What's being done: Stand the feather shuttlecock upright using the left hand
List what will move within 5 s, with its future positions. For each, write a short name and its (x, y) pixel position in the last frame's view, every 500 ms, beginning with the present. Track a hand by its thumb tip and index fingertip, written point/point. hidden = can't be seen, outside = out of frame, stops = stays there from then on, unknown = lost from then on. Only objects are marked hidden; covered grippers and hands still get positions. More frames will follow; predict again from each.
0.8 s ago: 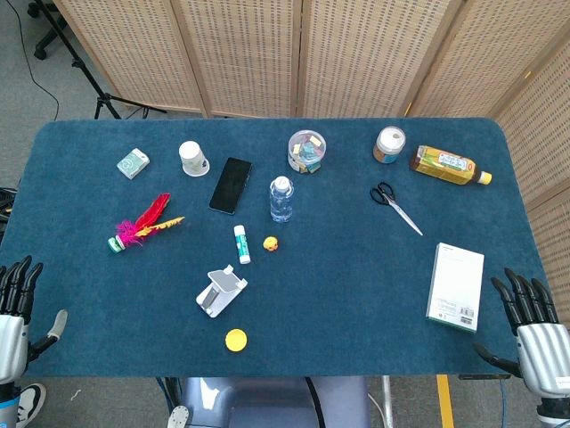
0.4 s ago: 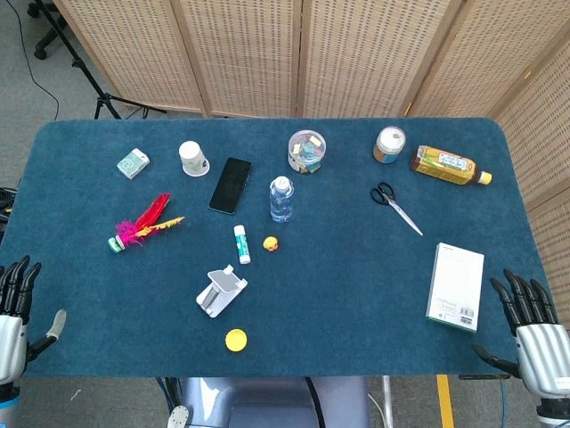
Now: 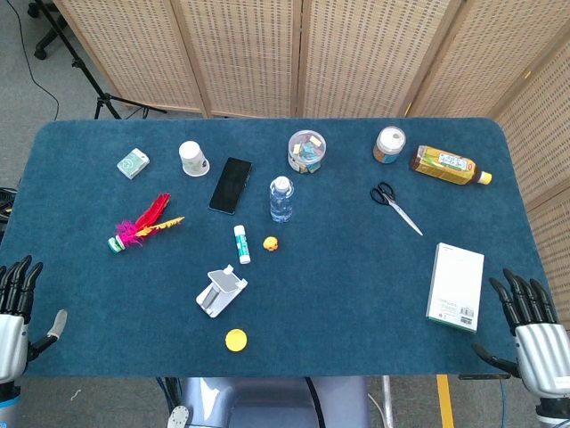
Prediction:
colorful feather shuttlecock: (142, 226) (142, 226) (142, 226) (142, 226) (142, 226) (142, 226) (142, 226) (142, 226) (142, 226) (146, 222) (170, 220)
left robot hand: (63, 311)/(41, 263) (69, 297)/(60, 262) (86, 267)/(85, 244) (112, 240)/(113, 225) (138, 232)/(138, 218) (158, 229)/(157, 216) (175, 226)/(175, 218) (171, 226)/(172, 219) (171, 223)/(173, 219) (170, 218)/(173, 215) (171, 209)/(175, 206)

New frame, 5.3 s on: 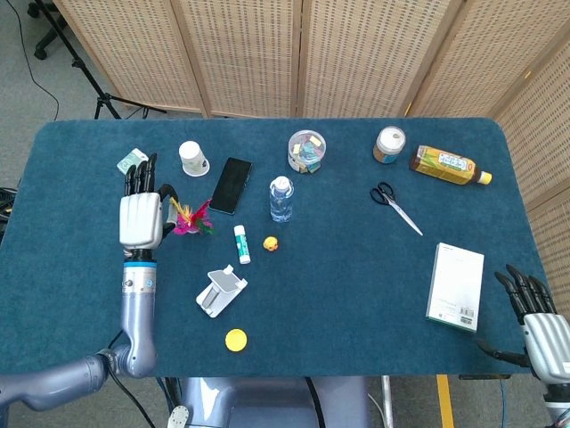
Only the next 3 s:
colorful feather shuttlecock: (191, 219) (186, 219) (173, 218) (166, 214) (169, 218) stops
left robot hand: (172, 202)/(176, 201) (155, 205)/(159, 203) (146, 207)/(149, 205) (148, 210)/(151, 207) (153, 213)/(155, 204) (155, 216)/(153, 197) (87, 264)/(81, 238)

